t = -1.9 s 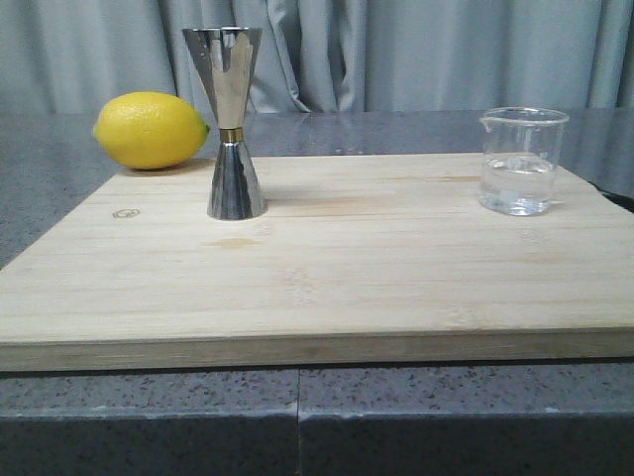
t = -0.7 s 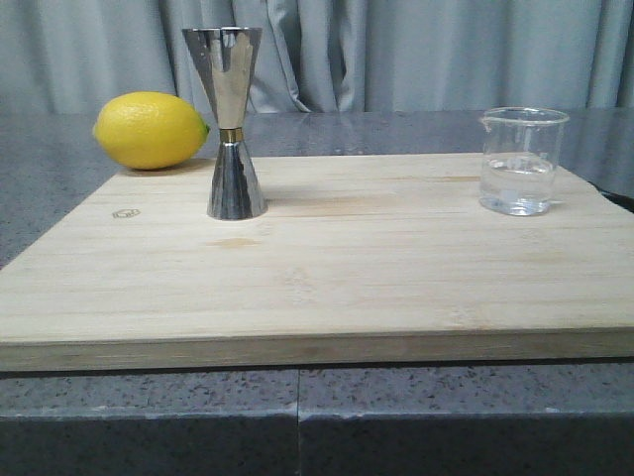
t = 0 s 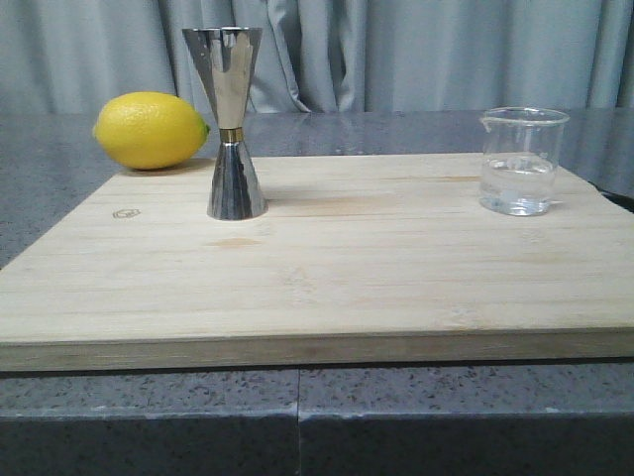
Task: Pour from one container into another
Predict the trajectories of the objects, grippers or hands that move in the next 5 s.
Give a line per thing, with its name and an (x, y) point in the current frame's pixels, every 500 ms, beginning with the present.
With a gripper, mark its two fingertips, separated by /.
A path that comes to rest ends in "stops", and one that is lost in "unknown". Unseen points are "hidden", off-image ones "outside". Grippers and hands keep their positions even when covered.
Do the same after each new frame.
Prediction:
robot's left gripper: outside outside outside outside outside outside outside outside (20, 33)/(20, 33) (72, 88)/(72, 88) (135, 108)/(131, 114)

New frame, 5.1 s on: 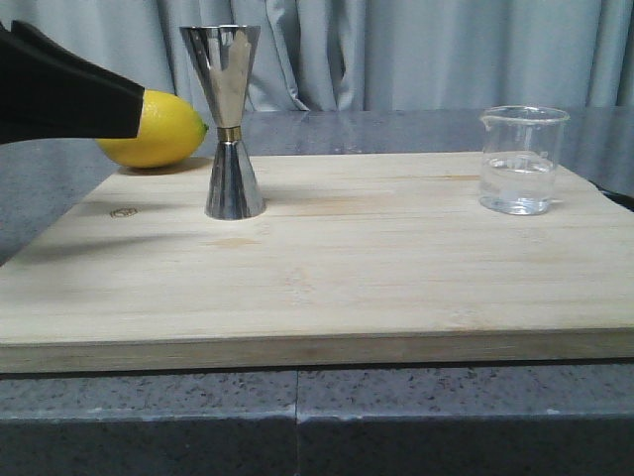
steel double-cone jigger: (230, 121) (230, 121) (230, 121) (230, 121) (230, 121) (230, 121) (231, 123) (231, 122) (232, 121) (231, 113) (230, 103)
robot's left gripper: (142, 106)/(136, 116) (165, 87)/(169, 92) (218, 159)/(224, 171) (234, 142)/(243, 151) (242, 139)/(252, 148) (255, 140)/(263, 146) (256, 141)/(261, 145) (257, 138)/(261, 141) (257, 137)/(261, 139) (254, 114)/(258, 116) (252, 101)/(256, 103)
robot's right gripper: outside outside outside outside outside outside outside outside outside outside (549, 28)/(585, 24)

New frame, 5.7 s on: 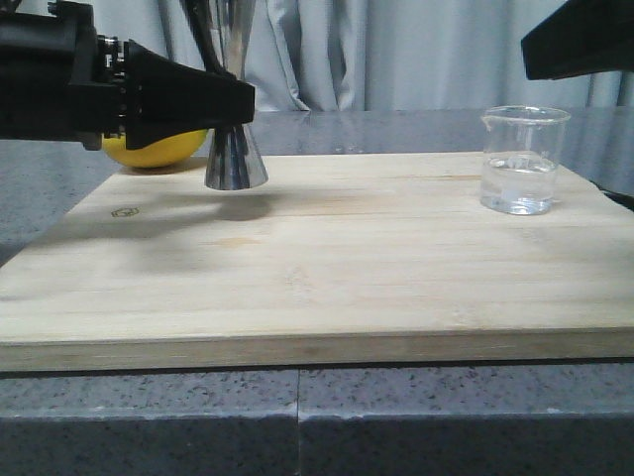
steel double-cone jigger: (228, 87) (228, 87) (228, 87) (228, 87) (228, 87) (228, 87) (228, 87) (229, 87) (235, 89) (246, 91) (267, 94)
small clear glass beaker: (521, 161) (521, 161) (521, 161) (521, 161) (521, 161) (519, 161) (516, 156) (513, 152) (478, 92) hidden hidden
robot's left gripper: (252, 101)/(256, 102) (252, 100)/(256, 102) (252, 100)/(256, 102) (252, 100)/(256, 102) (252, 100)/(256, 102) (252, 100)/(256, 102) (252, 100)/(256, 102) (252, 101)/(256, 102) (252, 101)/(256, 102) (274, 104)/(278, 106) (297, 107)/(302, 110)
robot's right gripper: (545, 47)/(614, 39) (609, 99)/outside (525, 149)/(596, 133) (492, 169)/(559, 154) (474, 158)/(539, 144) (483, 155)/(535, 144) (485, 154)/(533, 144) (485, 154)/(533, 144) (459, 75)/(507, 68) outside outside

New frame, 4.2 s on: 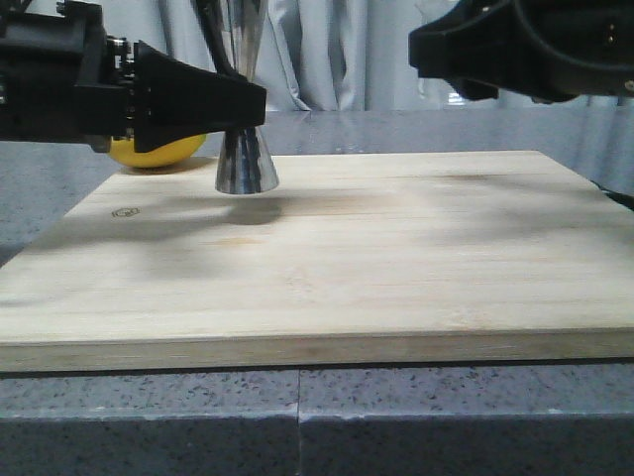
steel double-cone jigger: (239, 90) (251, 92) (277, 96) (292, 98) (294, 98) (303, 99) stops
robot's left gripper: (264, 102)/(268, 104) (277, 105)/(281, 107) (305, 108)/(309, 110) (319, 110)/(323, 113) (319, 110)/(323, 112) (332, 113)/(336, 115) stops
robot's right gripper: (430, 44)/(476, 35) outside outside outside outside outside outside outside outside outside outside

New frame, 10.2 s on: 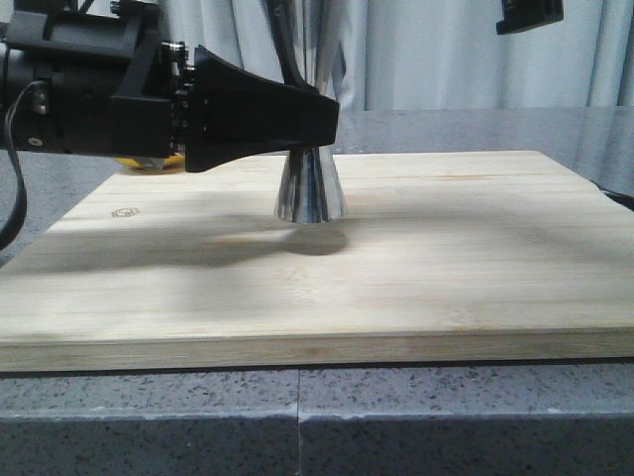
small clear glass beaker: hidden hidden hidden (495, 35) (483, 76) (472, 120) (476, 128) (480, 136) stops
robot's right gripper: outside outside outside outside (456, 95)/(495, 83) (453, 119)/(491, 110) (452, 129)/(491, 121) (461, 136)/(500, 127) (461, 136)/(502, 127) (460, 143)/(504, 133) (455, 149)/(511, 137)

